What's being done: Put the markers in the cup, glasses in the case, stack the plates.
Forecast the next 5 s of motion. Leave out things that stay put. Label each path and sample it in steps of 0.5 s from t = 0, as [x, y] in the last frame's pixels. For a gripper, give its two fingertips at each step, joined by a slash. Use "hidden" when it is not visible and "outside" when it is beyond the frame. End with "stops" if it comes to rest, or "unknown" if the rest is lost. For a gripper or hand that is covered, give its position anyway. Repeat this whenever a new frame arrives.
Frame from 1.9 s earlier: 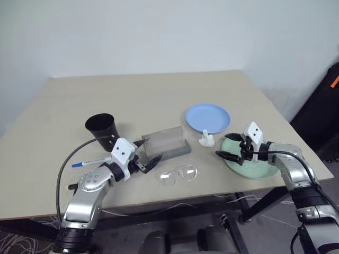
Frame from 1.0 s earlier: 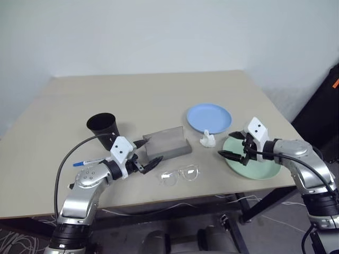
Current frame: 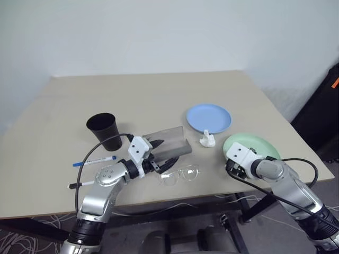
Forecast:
green plate: [252, 155] [255, 144] [256, 125] [237, 112] [219, 115] [212, 117] [210, 117] stops
crumpled white tissue: [207, 139] [207, 139] [207, 139] [207, 139] [207, 139] [207, 139] [207, 139] [206, 136] [206, 130] [210, 125] [213, 119]
left gripper: [164, 140]/[180, 157] [166, 140]/[181, 157] [168, 139]/[183, 155] [170, 137]/[184, 154] [169, 137]/[184, 153] [169, 136]/[183, 153] [167, 135]/[182, 152] [166, 135]/[181, 151] [168, 136]/[181, 154] [172, 139]/[181, 158] [175, 142]/[182, 163]
right gripper: [234, 156]/[227, 165] [237, 150]/[233, 157] [239, 134]/[235, 141] [226, 121]/[223, 127] [213, 115]/[208, 124] [210, 112]/[201, 126] [214, 132]/[205, 143] [211, 134]/[206, 143] [212, 132]/[207, 141] [214, 132]/[208, 142] [217, 131]/[210, 144]

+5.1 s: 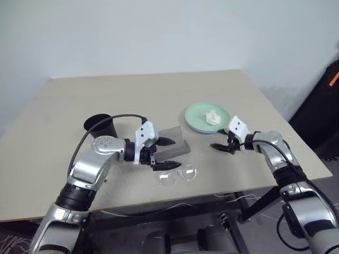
clear glasses: [179, 175] [179, 175] [179, 175] [179, 175] [182, 175] [184, 171] [175, 125] [166, 138] [166, 142] [166, 147] [166, 149]
left gripper: [176, 142]/[182, 164] [180, 155]/[181, 173] [182, 162]/[182, 176] [183, 168]/[182, 174] [183, 170]/[182, 172] [184, 166]/[184, 169] [177, 121]/[178, 124] [167, 132]/[166, 135] [170, 129]/[170, 135] [172, 126]/[173, 135] [171, 113]/[173, 123]
right gripper: [217, 131]/[210, 144] [213, 138]/[208, 153] [212, 142]/[207, 157] [212, 142]/[207, 157] [213, 140]/[207, 156] [214, 137]/[208, 153] [213, 142]/[208, 158] [209, 145]/[204, 162] [208, 145]/[204, 162] stops

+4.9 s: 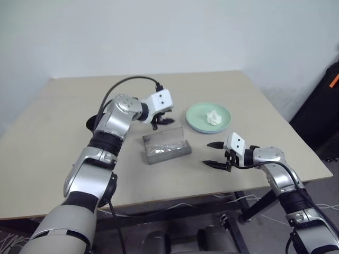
grey glasses case: [167, 145] [168, 146] [169, 149] [169, 151] stops
black-capped marker: hidden hidden [88, 183] [88, 183] [88, 183] [88, 183] [88, 183] [88, 183] [89, 186] [106, 156] [108, 111]
left gripper: [172, 111]/[175, 121] [164, 125]/[165, 130] [162, 138]/[162, 140] [159, 149]/[159, 152] [145, 160]/[145, 163] [123, 166]/[119, 180] [104, 172]/[96, 192] [95, 178]/[88, 194] [94, 183]/[92, 190] [108, 154]/[108, 157] [108, 110]/[111, 112]

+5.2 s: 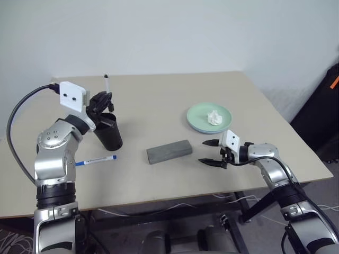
black-capped marker: [109, 93] [102, 108] [102, 121] hidden hidden hidden hidden hidden hidden hidden hidden
blue-capped marker: [94, 161] [94, 161] [94, 161] [94, 161] [94, 161] [94, 161] [94, 161] [120, 149] [137, 127] [111, 91] [99, 97]
left gripper: [108, 92]/[112, 94] [97, 101]/[103, 102] [95, 105]/[105, 108] [102, 108]/[114, 117] [93, 155]/[95, 168] [96, 156]/[99, 168] [100, 158]/[102, 167] [124, 145]/[126, 151] [138, 123]/[141, 127] [109, 86]/[115, 88] [96, 92]/[103, 92]

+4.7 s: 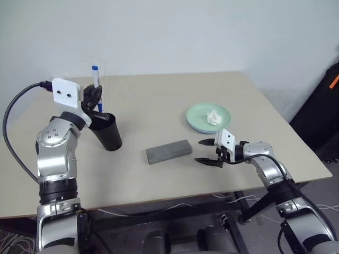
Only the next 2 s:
blue-capped marker: [98, 89] [100, 101] [101, 108] hidden hidden
left gripper: [95, 85]/[102, 86] [97, 96]/[103, 97] [97, 104]/[109, 106] [104, 97]/[123, 104] [123, 91]/[141, 102]
right gripper: [198, 142]/[194, 159] [195, 138]/[192, 155] [194, 135]/[190, 152] [195, 136]/[191, 152] [199, 137]/[194, 152]

